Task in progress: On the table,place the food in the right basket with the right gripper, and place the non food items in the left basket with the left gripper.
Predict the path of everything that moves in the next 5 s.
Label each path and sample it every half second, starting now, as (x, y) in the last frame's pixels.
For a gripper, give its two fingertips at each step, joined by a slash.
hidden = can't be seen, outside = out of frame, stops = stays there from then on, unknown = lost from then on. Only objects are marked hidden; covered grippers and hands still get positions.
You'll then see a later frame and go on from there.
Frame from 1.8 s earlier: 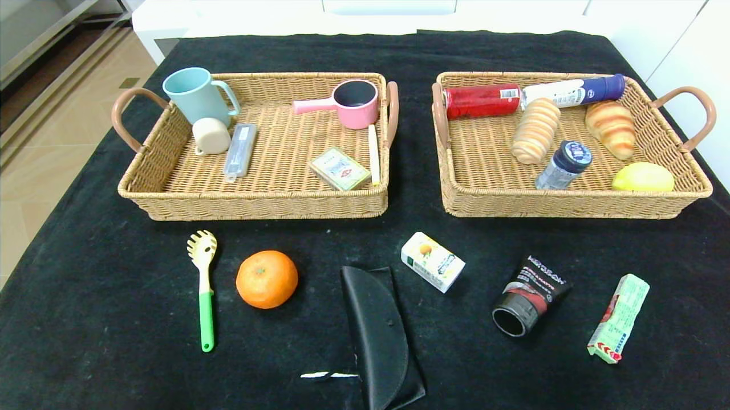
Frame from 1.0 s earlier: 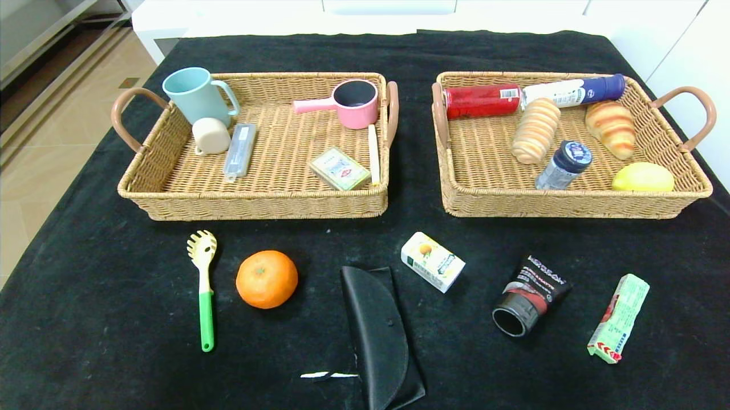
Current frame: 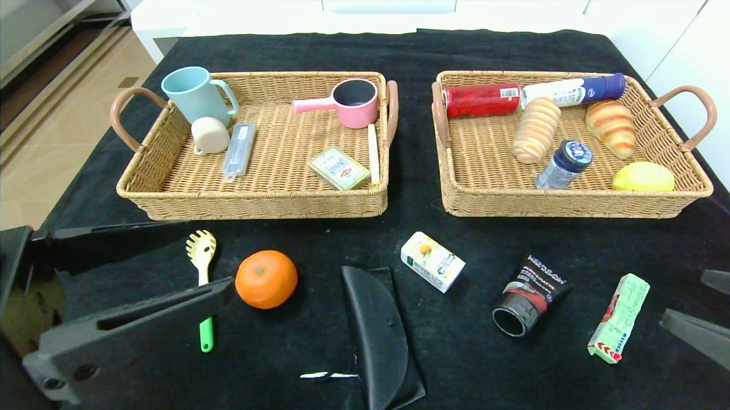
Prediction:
robot's left gripper: (185, 231)/(223, 291) (234, 237)/(280, 289) (238, 250)/(284, 303) (224, 248)/(269, 305) (219, 249)/(263, 308) (221, 253)/(265, 312) (224, 256)/(268, 316) (222, 254)/(267, 313) (223, 256)/(268, 315) stops
robot's right gripper: (671, 316)/(709, 278) (622, 297)/(663, 263) (590, 296)/(638, 266) (590, 267)/(656, 269) (605, 264)/(676, 293) (593, 274)/(658, 313) (589, 281)/(655, 321) (584, 285)/(649, 325) (597, 295)/(636, 318) (609, 303)/(622, 311) (609, 308)/(622, 315)

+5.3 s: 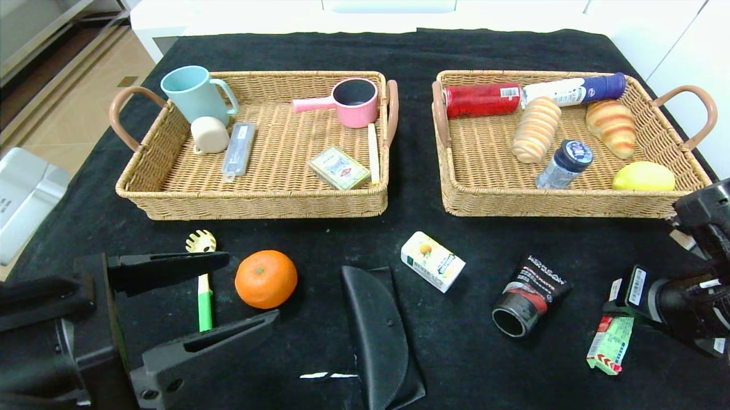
green candy pack: (615, 328) (628, 296) (638, 229) (646, 169) (644, 143) (631, 135) (606, 133) (582, 131) (574, 130) stops
robot's left gripper: (226, 261)/(270, 321) (228, 263)/(272, 322) (228, 263)/(272, 322) (227, 262)/(272, 322) (226, 262)/(271, 321) (226, 261)/(270, 321) (226, 262)/(271, 322) (225, 261)/(270, 323) (224, 262)/(268, 325) (217, 263)/(265, 321) (200, 241)/(253, 290)
robot's right gripper: (612, 310)/(626, 318) (623, 282)/(638, 289) (633, 214)/(647, 221) (644, 151)/(657, 158) (652, 122)/(665, 128) (643, 110)/(656, 115) (639, 115)/(651, 120) (622, 114)/(661, 128) (607, 128)/(663, 138) (568, 204)/(623, 189) (504, 259)/(562, 224)

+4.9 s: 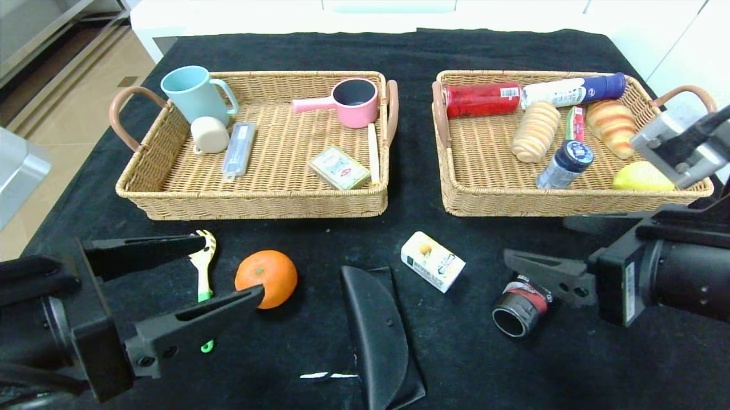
small white juice carton: (432, 262) (432, 262) (432, 262) (432, 262) (432, 262) (432, 262) (437, 258) (440, 252) (442, 248) (444, 243) (462, 207)
robot's left gripper: (203, 244)/(255, 294) (177, 224)/(231, 273) (161, 217)/(216, 269) (158, 216)/(212, 270) (158, 217)/(212, 271) (159, 217)/(213, 272) (161, 219)/(215, 274) (161, 219)/(215, 275) (162, 220)/(216, 276) stops
robot's right gripper: (514, 254)/(571, 220) (456, 275)/(517, 236) (420, 275)/(480, 238) (410, 275)/(468, 240) (411, 262)/(468, 232) (410, 264)/(466, 235) (415, 262)/(463, 237) (426, 258)/(451, 245) (426, 258)/(451, 245) (425, 253)/(451, 239) (440, 217)/(469, 205)

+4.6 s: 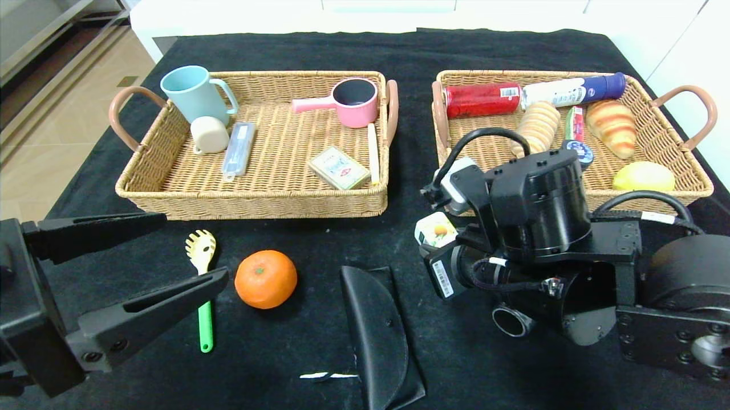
small white juice carton: (445, 243) (466, 198) (487, 152) (501, 127) (505, 122) (504, 143) (506, 164) stops
robot's right gripper: (427, 248)/(453, 234) (444, 209)/(474, 197) (468, 148)/(499, 143) (486, 129)/(516, 128) (490, 119)/(519, 119) (492, 125)/(519, 125) (482, 127)/(529, 127) (482, 136)/(539, 134) (511, 182)/(577, 183) (541, 207)/(615, 234) (531, 227)/(599, 274)

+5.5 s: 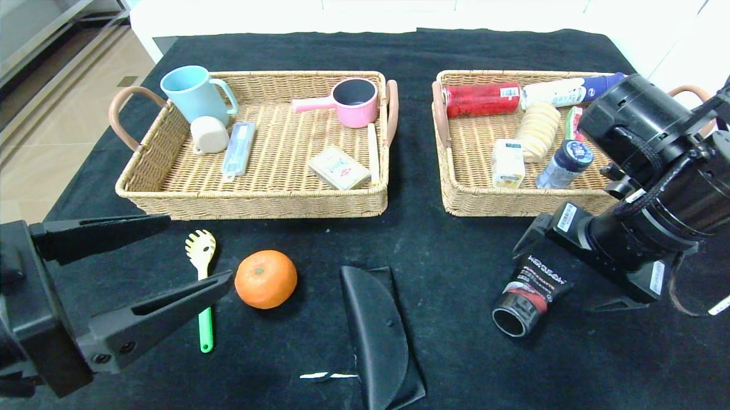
black face wash tube: (530, 296) (530, 296) (530, 296) (530, 296) (530, 296) (530, 297) (530, 298) (528, 299) (521, 298) (490, 282) (447, 259)
robot's right gripper: (521, 253)/(588, 302) (512, 263)/(578, 310) (502, 274)/(568, 319) (498, 277)/(563, 320) (497, 278)/(562, 321) (503, 284)/(553, 317) (512, 292)/(541, 311) (510, 292)/(540, 312) (502, 289)/(532, 306) (479, 309)/(512, 312) (432, 276)/(462, 272)

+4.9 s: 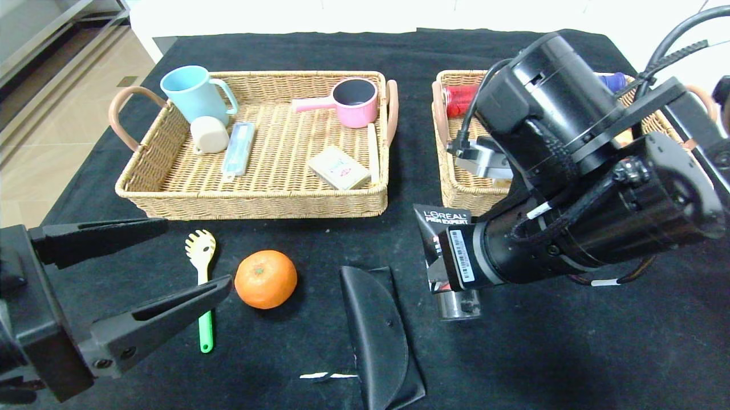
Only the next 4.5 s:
black face wash tube: (451, 260) (426, 251) (417, 243) (414, 251) stops
robot's left gripper: (168, 227)/(223, 285) (170, 228)/(225, 286) (168, 227)/(224, 285) (170, 229)/(225, 287) (170, 228)/(225, 285) (180, 234)/(235, 286) (175, 234)/(237, 278) (189, 235)/(253, 272) (193, 232)/(260, 261) (168, 258)/(243, 268)
robot's right gripper: (434, 274)/(464, 270) (416, 268)/(443, 260) (402, 256)/(433, 248) (390, 256)/(442, 242) (400, 251)/(463, 235) (411, 255)/(470, 229) (466, 260)/(519, 222) (490, 262)/(541, 223) (502, 256)/(553, 220) (508, 251)/(560, 215)

